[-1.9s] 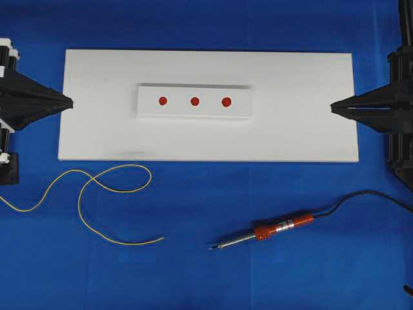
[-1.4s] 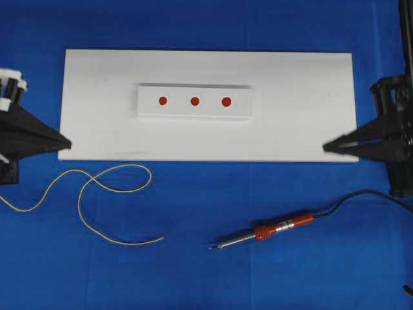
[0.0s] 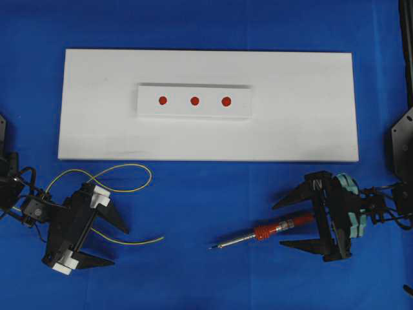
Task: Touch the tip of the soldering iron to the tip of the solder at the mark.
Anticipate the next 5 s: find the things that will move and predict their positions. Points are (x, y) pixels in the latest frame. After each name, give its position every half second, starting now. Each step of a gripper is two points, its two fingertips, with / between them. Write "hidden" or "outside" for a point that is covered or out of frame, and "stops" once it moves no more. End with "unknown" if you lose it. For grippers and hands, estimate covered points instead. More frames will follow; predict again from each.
yellow solder wire: (85, 196) (86, 197) (86, 197) (85, 195) (86, 187) (94, 172) (97, 159) (95, 154) (92, 156) stops
red-handled soldering iron: (268, 231) (267, 226) (269, 225) (275, 226) (272, 202) (265, 141) (264, 105) (265, 96) (265, 96) (264, 96) (257, 98)
robot's left gripper: (126, 231)/(107, 268) (116, 239)/(111, 250) (113, 245)/(112, 248) (112, 244)/(110, 248) (117, 225)/(115, 229) (138, 153)/(139, 157) (147, 105)/(148, 108) (142, 106)/(143, 110) (131, 114)/(132, 117) (131, 126)/(132, 129) (132, 126)/(133, 129)
robot's right gripper: (284, 245)/(278, 205) (278, 228)/(277, 219) (277, 229)/(276, 223) (287, 230)/(285, 225) (284, 217)/(283, 211) (272, 140)/(272, 135) (273, 104)/(275, 99) (272, 103)/(273, 98) (272, 103)/(273, 99) (272, 103)/(273, 98) (264, 106)/(266, 101)

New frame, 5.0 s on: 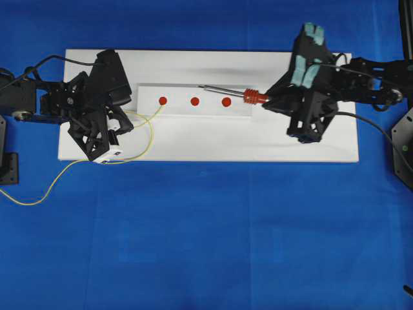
yellow solder wire: (91, 157) (91, 157) (91, 157) (91, 156) (91, 156) (91, 156) (91, 156) (91, 156) (91, 156) (87, 155) (83, 154)
red-handled soldering iron: (258, 98) (240, 100) (221, 103) stops
robot's left gripper: (132, 126)/(133, 129) (133, 125)/(134, 128) (135, 124)/(136, 127) (133, 120)/(134, 123) (133, 120)/(134, 123) (133, 120)/(134, 123) (133, 120)/(134, 123) (133, 120)/(134, 123) (132, 120)/(133, 123) (126, 115)/(127, 119) (109, 114)/(110, 117)
robot's right gripper: (265, 105)/(267, 100) (236, 107)/(237, 103) (228, 110)/(230, 105) stops

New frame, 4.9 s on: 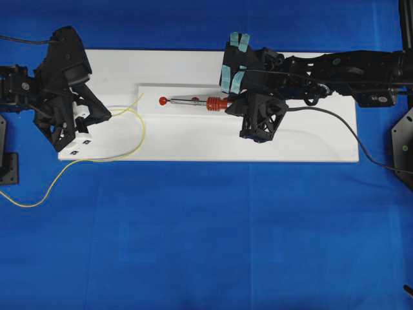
yellow solder wire: (83, 154) (83, 154) (86, 152) (89, 151) (92, 150) (95, 150) (99, 150) stops
red-handled soldering iron: (220, 105) (234, 99) (245, 98) (256, 98) (263, 98) (262, 100) (260, 101) (253, 104) stops
robot's left gripper: (108, 114)/(110, 117) (108, 114)/(109, 117) (108, 114)/(109, 117) (122, 112)/(123, 115) (161, 115)/(162, 118) (167, 119)/(169, 123) stops
robot's right gripper: (227, 111)/(229, 106) (243, 104)/(245, 99) (272, 106)/(273, 101) (272, 105)/(273, 100) (272, 105)/(274, 100) (274, 106)/(275, 101) (268, 109)/(269, 104) (260, 112)/(262, 107) stops

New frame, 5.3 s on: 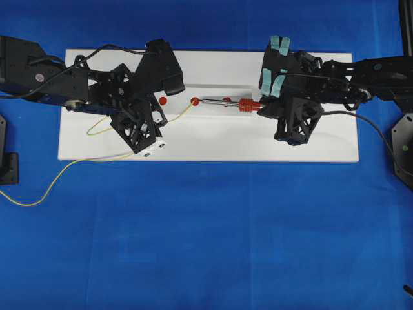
yellow solder wire: (99, 150) (99, 150) (99, 150) (94, 150) (92, 150) (91, 150) (93, 150) (103, 148) (114, 147) stops
red-handled soldering iron: (252, 105) (252, 105) (252, 105) (252, 105) (266, 103) (284, 101) (287, 104) (288, 105) stops
robot's left gripper: (167, 120)/(168, 123) (167, 120)/(168, 123) (167, 120)/(169, 123) (148, 117)/(149, 121) (146, 118)/(147, 121) (144, 118)/(146, 121) (146, 118)/(147, 121) (184, 114)/(186, 117) (198, 122)/(200, 125) (200, 123)/(202, 126) (202, 122)/(204, 125)
robot's right gripper: (260, 113)/(262, 108) (260, 113)/(262, 108) (260, 113)/(262, 108) (260, 112)/(262, 108) (265, 108)/(266, 103) (292, 109)/(294, 104) (297, 113)/(298, 108) (297, 113)/(298, 108) (297, 112)/(298, 107) (298, 113)/(299, 108) (299, 115)/(300, 111)

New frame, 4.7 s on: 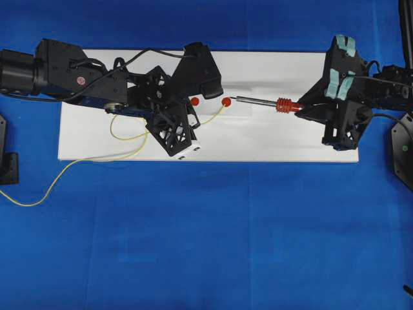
yellow solder wire: (114, 148) (114, 148) (114, 147) (115, 147) (115, 147) (115, 147) (115, 147) (115, 147) (115, 147) (111, 147) (101, 150)
robot's left gripper: (201, 123)/(202, 126) (201, 121)/(203, 124) (200, 120)/(202, 123) (201, 119)/(203, 122) (203, 119)/(204, 122) (202, 118)/(203, 122) (202, 118)/(203, 122) (202, 119)/(204, 122) (203, 119)/(205, 122) (202, 119)/(203, 122) (170, 117)/(171, 120)

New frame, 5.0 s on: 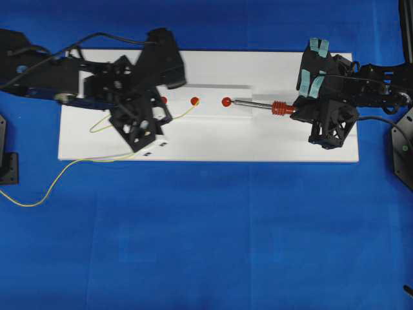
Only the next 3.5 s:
yellow solder wire: (102, 149) (97, 154) (91, 158) (87, 169) (87, 200) stops
red-handled soldering iron: (285, 109) (294, 116) (304, 123) (308, 142) (292, 202) (268, 224) stops
robot's left gripper: (172, 117)/(173, 120) (163, 118)/(164, 122) (151, 119)/(153, 122) (139, 170)/(140, 173) (134, 240)/(133, 244) (134, 240)/(133, 244) (133, 218)/(127, 257) (123, 160)/(114, 203)
robot's right gripper: (294, 117)/(295, 112) (299, 111)/(300, 107) (320, 112)/(322, 107) (319, 154)/(319, 148) (302, 207)/(301, 201) (276, 228)/(276, 223) (276, 247)/(269, 204) (302, 187)/(295, 142)

